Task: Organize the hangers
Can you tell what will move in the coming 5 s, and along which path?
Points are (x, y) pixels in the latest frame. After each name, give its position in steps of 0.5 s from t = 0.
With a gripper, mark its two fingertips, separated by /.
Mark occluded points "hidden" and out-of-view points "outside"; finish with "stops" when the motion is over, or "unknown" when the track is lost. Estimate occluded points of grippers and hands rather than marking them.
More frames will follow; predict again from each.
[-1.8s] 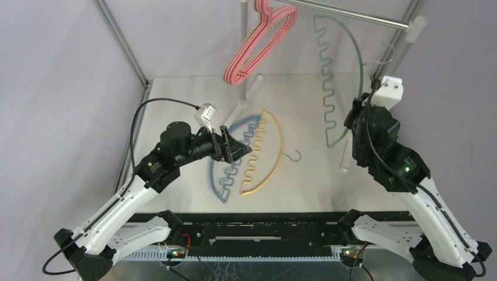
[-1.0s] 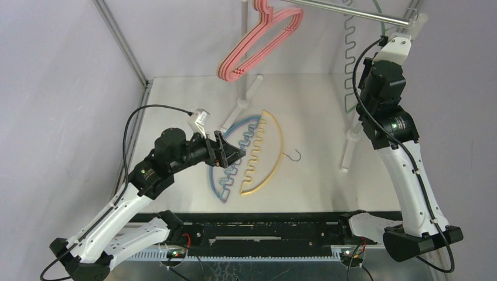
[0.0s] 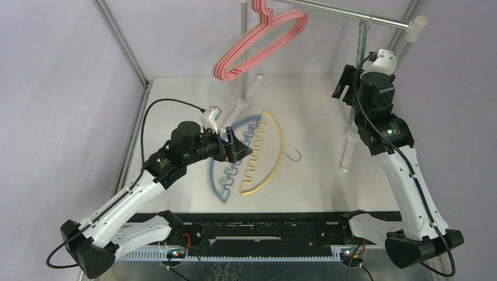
green wavy hanger: (360, 70) (346, 68) (352, 61) stops
yellow wavy hanger: (264, 153) (264, 153) (264, 153) (264, 153) (264, 153) (264, 153) (264, 153) (262, 155) (259, 152) (257, 146) (258, 137)
robot's left gripper: (235, 147)/(251, 150) (235, 145)/(252, 148) (234, 149)/(251, 152) (229, 160)/(246, 162) (225, 161)/(243, 164) (223, 165)/(241, 169) (223, 166)/(241, 171) (238, 163)/(256, 173) (253, 166)/(270, 178) (249, 162)/(265, 172) (262, 171)/(262, 171)
robot's right gripper: (341, 81)/(365, 87) (346, 97)/(373, 102) (287, 113)/(304, 107) (266, 151)/(280, 149) (275, 152)/(285, 153) (276, 144)/(285, 144) (282, 145)/(285, 146) (280, 148)/(280, 148) (275, 137)/(275, 137) (272, 134)/(272, 134) (277, 131)/(277, 131)

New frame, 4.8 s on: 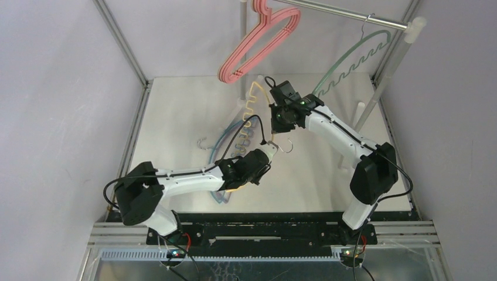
green wavy hanger: (350, 62) (353, 63) (357, 69) (360, 62) (363, 68) (359, 69) (355, 69) (350, 62) stops
yellow wavy hanger: (256, 138) (262, 135) (261, 133) (268, 115) (284, 75) (295, 66) (298, 64) (295, 64) (306, 60) (305, 66) (293, 69)
robot's left gripper: (257, 169)/(261, 172) (267, 168)/(267, 169) (268, 167)/(268, 167) (275, 149)/(275, 149) (299, 105)/(299, 106) (313, 93)/(313, 93) (322, 85)/(322, 85) (323, 93)/(323, 93) (310, 86)/(321, 86) (295, 97)/(302, 103) (274, 111)/(280, 121)
robot's right gripper: (274, 132)/(274, 132) (281, 128)/(289, 127) (295, 130)/(318, 127) (301, 145)/(323, 141) (308, 152)/(329, 148) (296, 129)/(315, 125) (275, 122)/(292, 117) (288, 118)/(288, 118) (299, 115)/(300, 115) (297, 118)/(297, 118) (281, 122)/(282, 122)

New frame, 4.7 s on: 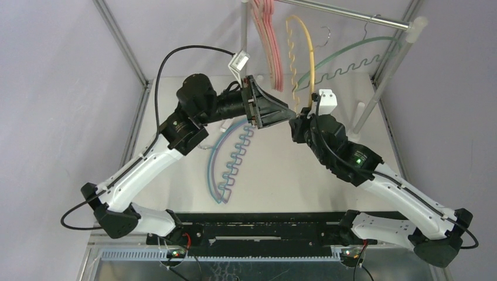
green wavy hanger: (346, 62) (353, 64) (352, 61) (349, 61) (350, 62) (355, 62) (378, 70) (385, 76) (387, 84) (397, 96) (407, 100)
yellow wavy hanger: (301, 68) (287, 70) (296, 55) (298, 46) (310, 40) (330, 47) (367, 55) (375, 64) (376, 75) (379, 81) (380, 86)
robot's left gripper: (288, 106)/(295, 113) (264, 117)/(270, 130) (258, 127)/(264, 141) (249, 134)/(255, 148) (246, 134)/(252, 148) (247, 131)/(254, 145) (254, 130)/(262, 141) (255, 127)/(263, 138) (261, 126)/(270, 136) (266, 133)/(276, 141) (269, 132)/(279, 140)
robot's right gripper: (291, 120)/(292, 120) (276, 123)/(276, 123) (292, 103)/(292, 103) (273, 93)/(274, 94) (288, 87)/(288, 87) (310, 91)/(310, 92) (342, 95)/(343, 95) (341, 96)/(354, 104) (349, 101)/(367, 112) (364, 112)/(384, 123) (374, 120)/(397, 131)

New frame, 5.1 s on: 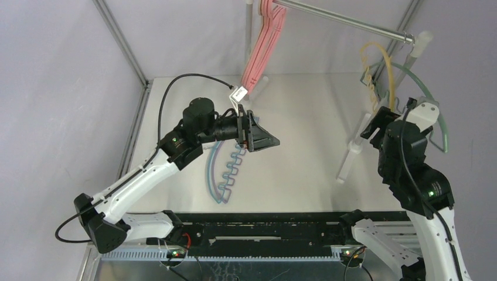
green wavy hanger: (409, 101) (387, 77) (388, 80) (385, 76) (387, 87) (384, 87) (386, 92) (384, 92) (383, 90) (382, 87) (378, 88)
robot's left gripper: (269, 133)/(279, 141) (273, 134)/(284, 141) (274, 134)/(285, 140) (276, 137)/(288, 143) (267, 136)/(281, 141) (246, 155)/(262, 159) (212, 163)/(227, 159) (205, 168)/(220, 162) (205, 170)/(217, 165) (213, 168)/(214, 167) (213, 163)/(213, 163)
robot's right gripper: (373, 120)/(397, 129) (373, 123)/(398, 130) (387, 124)/(413, 132) (401, 120)/(427, 128) (338, 106)/(360, 104) (289, 127)/(305, 120) (279, 135)/(293, 129) (281, 136)/(295, 130) (284, 134)/(298, 129) (284, 134)/(298, 129) (274, 145)/(286, 138)

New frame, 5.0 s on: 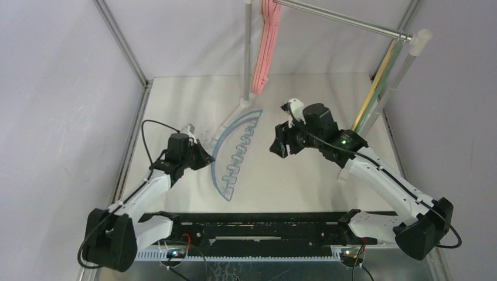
green wavy hanger: (378, 88) (376, 88) (375, 88) (373, 88) (372, 87) (373, 84) (373, 82) (376, 82) (374, 82) (376, 81) (375, 78)
yellow wavy hanger: (373, 87) (371, 87) (370, 86) (369, 85) (368, 83) (369, 82) (370, 82) (373, 82) (371, 81) (372, 81) (371, 77)
blue wavy hanger: (232, 152) (238, 147) (243, 145) (244, 142) (236, 139) (238, 138) (248, 146) (276, 146) (279, 131) (292, 86) (300, 51)
robot's left gripper: (213, 159)/(213, 159) (221, 156)/(221, 156) (222, 152)/(222, 152) (223, 153)/(223, 153) (221, 152)/(221, 152) (219, 149)/(223, 149) (216, 146)/(229, 147) (209, 139)/(222, 140) (212, 146)/(226, 146) stops
robot's right gripper: (270, 149)/(281, 142) (246, 173)/(254, 163) (225, 187)/(236, 176) (215, 186)/(228, 175) (218, 177)/(221, 175) (230, 175)/(230, 175) (238, 181)/(238, 181) (261, 181)/(261, 181) (256, 168)/(256, 168) (262, 112)/(262, 112) (261, 78)/(261, 78)

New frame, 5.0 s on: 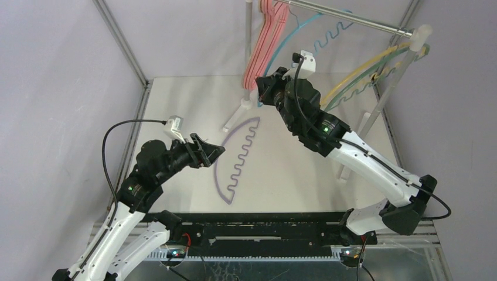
green wavy hanger: (375, 78) (382, 82) (381, 84) (381, 85) (382, 90) (385, 95) (374, 96) (377, 90) (377, 91) (378, 90) (376, 88)
yellow wavy hanger: (371, 77) (378, 80) (376, 82) (374, 84) (375, 87) (378, 92) (367, 94) (367, 91) (369, 91) stops
blue wavy hanger: (300, 51) (301, 48) (295, 53) (289, 59) (293, 66) (303, 67) (301, 71) (312, 62) (313, 64) (306, 80) (311, 80)
bunch of pink hangers: (266, 44) (264, 45) (264, 46) (263, 47) (264, 48) (257, 56) (239, 68) (242, 64) stops
white clothes rack with metal rail: (323, 82) (325, 83) (325, 83) (325, 84) (324, 85) (321, 89) (312, 95) stops
robot's left gripper: (211, 147)/(224, 147) (212, 148)/(226, 148) (209, 148)/(225, 147) (210, 166)/(227, 163) (207, 177)/(220, 172) (211, 169)/(216, 166) (212, 168)/(219, 165) (217, 165)/(225, 163) (219, 164)/(226, 162) stops
robot's right gripper: (261, 78)/(261, 78) (265, 67)/(265, 67) (261, 69)/(262, 70) (266, 82)/(281, 87) (263, 105)/(282, 105) (260, 123)/(278, 120) (269, 137)/(286, 132) (271, 123)/(291, 121) (276, 120)/(298, 118) (286, 102)/(309, 102) (306, 102)/(331, 99)

